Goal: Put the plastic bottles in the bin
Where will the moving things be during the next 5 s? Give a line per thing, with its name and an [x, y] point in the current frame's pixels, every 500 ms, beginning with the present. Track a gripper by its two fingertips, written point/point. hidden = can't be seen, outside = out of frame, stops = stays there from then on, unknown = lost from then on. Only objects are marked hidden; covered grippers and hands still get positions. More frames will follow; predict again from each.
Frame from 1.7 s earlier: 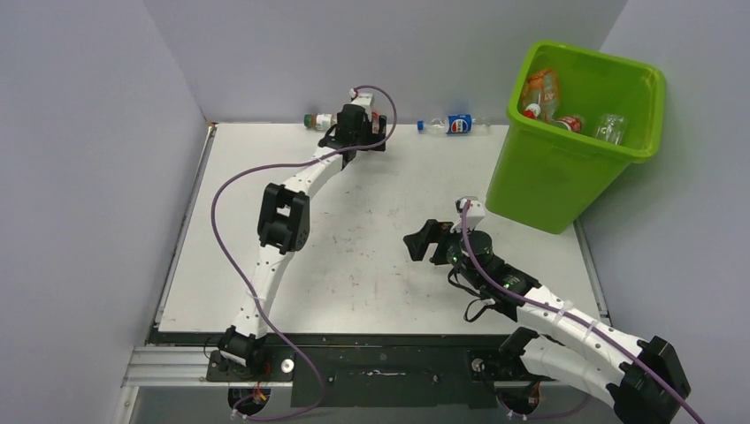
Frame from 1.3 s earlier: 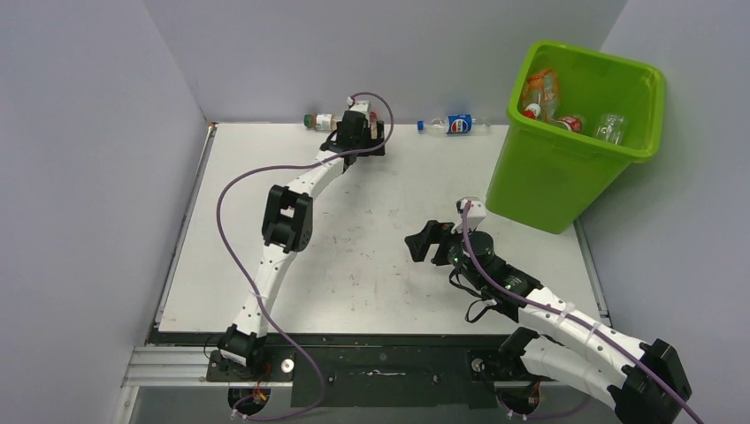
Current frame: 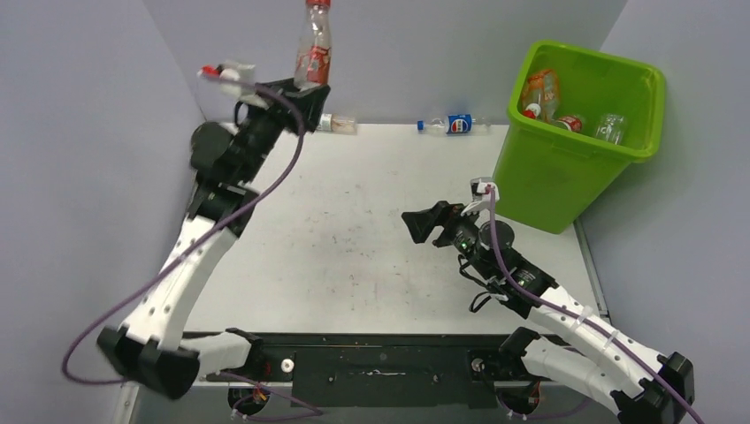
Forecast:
clear bottle with red cap: [314, 45] [323, 111] [333, 178] [339, 200] [344, 208] [352, 225] [358, 239] [356, 238] [358, 237] [386, 210] [438, 160]
robot's left gripper: [308, 80]/[328, 85] [325, 206]/[337, 219] [323, 212]/[335, 228] [328, 219]/[340, 236] [328, 219]/[348, 245] [356, 233]/[365, 265] [362, 242]/[358, 279] [365, 255]/[362, 273] [365, 251]/[364, 269] [365, 251]/[366, 267] [346, 227]/[358, 258]
robot's right gripper: [403, 214]/[431, 211] [378, 212]/[390, 196] [338, 228]/[355, 212] [317, 208]/[340, 195] [318, 210]/[333, 199] [346, 243]/[355, 220] [339, 261]/[341, 237] [335, 263]/[338, 231] [347, 217]/[374, 184] [348, 210]/[358, 199] [429, 130]/[451, 124]

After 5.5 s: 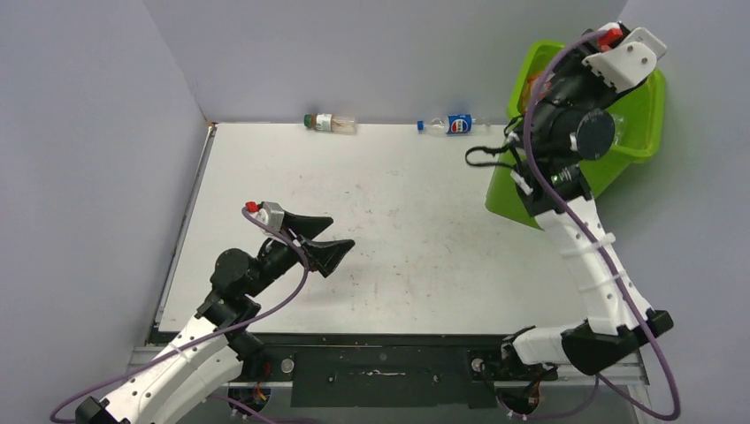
clear bottle with red cap: hidden [609, 126] [585, 128] stops
coffee bottle with green cap: [329, 123] [329, 123] [329, 123] [329, 123] [329, 123] [329, 123] [329, 123] [328, 121] [326, 120] [313, 131] [293, 115]
robot's left gripper: [332, 219]/[353, 239] [327, 218]/[350, 235] [313, 213]/[341, 224] [284, 200]/[311, 186] [315, 160]/[328, 135] [330, 147]/[336, 122] [339, 134]/[344, 111] [342, 130]/[343, 113] [338, 127]/[338, 119] [328, 133]/[328, 125] [310, 133]/[312, 124]
robot's right gripper: [602, 42]/[623, 59] [598, 31]/[628, 66] [462, 67]/[504, 81] [389, 164]/[420, 167] [386, 217]/[417, 217] [401, 230]/[432, 227] [407, 224]/[440, 221] [412, 223]/[445, 220] [415, 221]/[448, 220] [413, 223]/[445, 222] [396, 216]/[428, 211]

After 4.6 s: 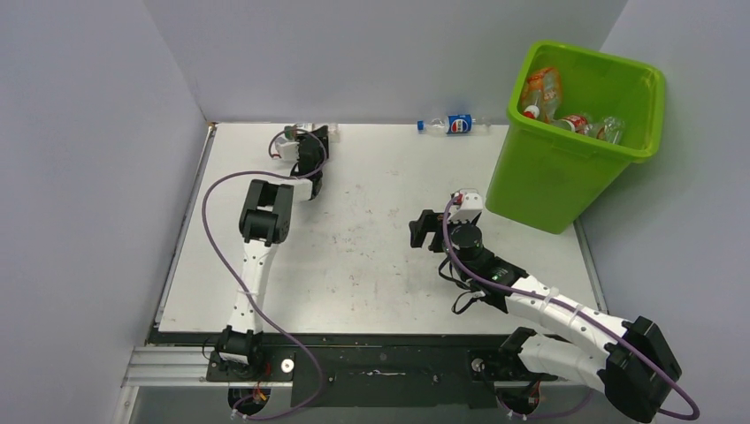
coffee bottle with green cap: [311, 132] [291, 113] [333, 174] [361, 221] [365, 229] [364, 231] [362, 224] [362, 222] [366, 224] [399, 212] [473, 151]
robot's left gripper: [325, 137]/[325, 129] [307, 126]/[309, 119] [341, 192]/[349, 203] [361, 240]/[364, 253] [361, 240]/[364, 253] [359, 228]/[368, 262] [367, 244]/[369, 257] [366, 238]/[370, 254] [365, 239]/[370, 255] [336, 206]/[358, 232] [299, 196]/[330, 201]
robot's right gripper: [412, 223]/[444, 222] [394, 212]/[424, 206] [385, 210]/[409, 191] [376, 225]/[391, 195] [353, 237]/[366, 217] [354, 240]/[361, 227] [352, 236]/[358, 221] [362, 205]/[384, 181] [358, 197]/[368, 190] [386, 188]/[400, 178] [482, 111]/[506, 111]

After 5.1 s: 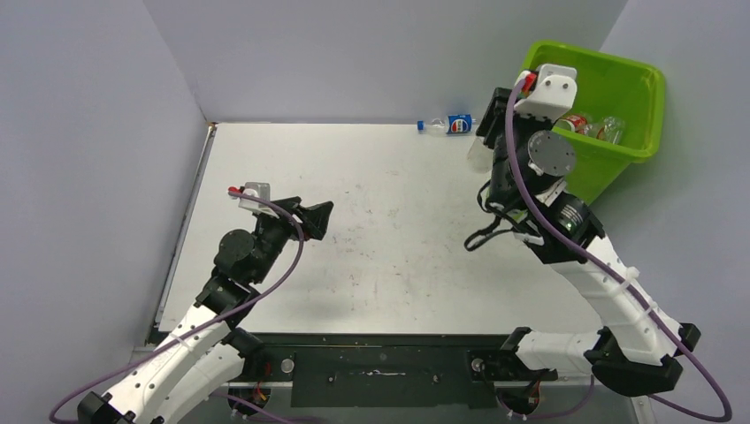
coffee bottle with green cap: [490, 136] [558, 87] hidden hidden [567, 111] stops
robot's left gripper: [299, 197]/[330, 201] [293, 196]/[324, 200] [294, 196]/[324, 198] [296, 197]/[326, 199] [297, 197]/[328, 200] [294, 198]/[326, 200] [276, 197]/[310, 195] stops
robot's right gripper: [501, 96]/[525, 100] [609, 38]/[630, 57] [609, 46]/[620, 63] [589, 61]/[600, 76] [553, 25]/[584, 57] [415, 68]/[451, 88] [414, 117]/[431, 141] [430, 144]/[435, 170] [435, 123]/[436, 147] [439, 111]/[436, 135] [436, 114]/[435, 130]

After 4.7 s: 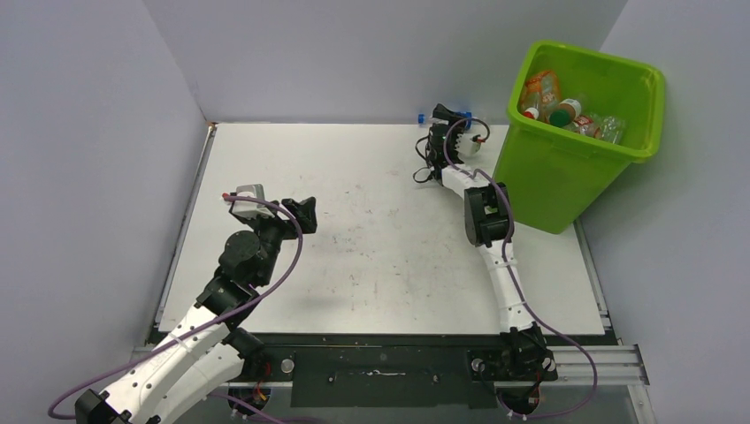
Pepsi bottle with blue cap: [454, 121] [444, 129] [435, 137] [407, 161] [383, 191] [363, 219] [351, 217] [339, 215] [335, 221] [347, 242] [348, 252]
robot's left gripper: [277, 200]/[313, 197] [277, 200]/[312, 197] [274, 199]/[309, 196] [263, 197]/[298, 194] [298, 191]/[332, 201] [345, 202]/[369, 218] [361, 201]/[377, 212] [362, 199]/[373, 211] [342, 211]/[354, 235] [376, 261]/[370, 270] [379, 278]/[369, 283]
robot's right gripper: [440, 108]/[436, 132] [439, 122]/[438, 131] [434, 131]/[434, 138] [374, 186]/[378, 192] [368, 224]/[375, 221] [375, 254]/[381, 247] [376, 266]/[381, 257] [370, 271]/[388, 246] [422, 188]/[425, 187] [379, 206]/[373, 214] [339, 213]/[344, 218]

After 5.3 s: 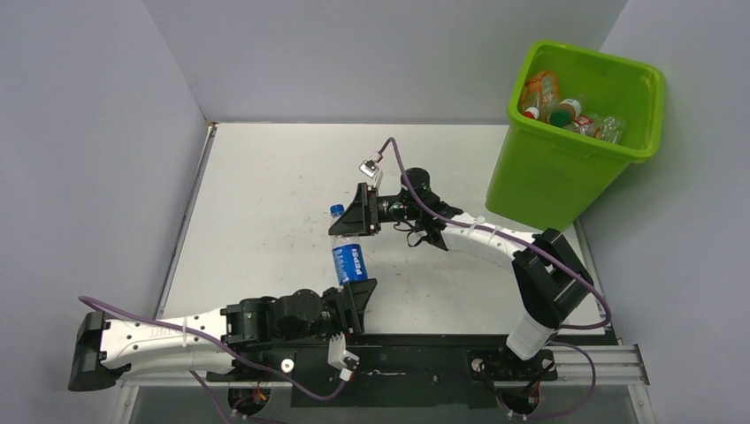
Pepsi bottle with blue cap: [348, 259] [380, 219] [407, 194] [398, 217] [387, 229] [382, 230] stops
robot's left gripper: [375, 282]/[364, 288] [375, 269]/[362, 288] [367, 227]/[382, 269] [386, 212]/[400, 246] [394, 238]/[397, 248] [388, 238]/[392, 250] [386, 239]/[391, 251] stops
robot's right gripper: [330, 233]/[335, 235] [349, 211]/[352, 212] [411, 161]/[420, 156] [390, 194]/[396, 185] [379, 204]/[389, 187] [384, 174]/[404, 157] [376, 177]/[383, 170] [371, 185]/[378, 179] [368, 190]/[377, 181] [384, 181]/[388, 176] [379, 188]/[386, 182]

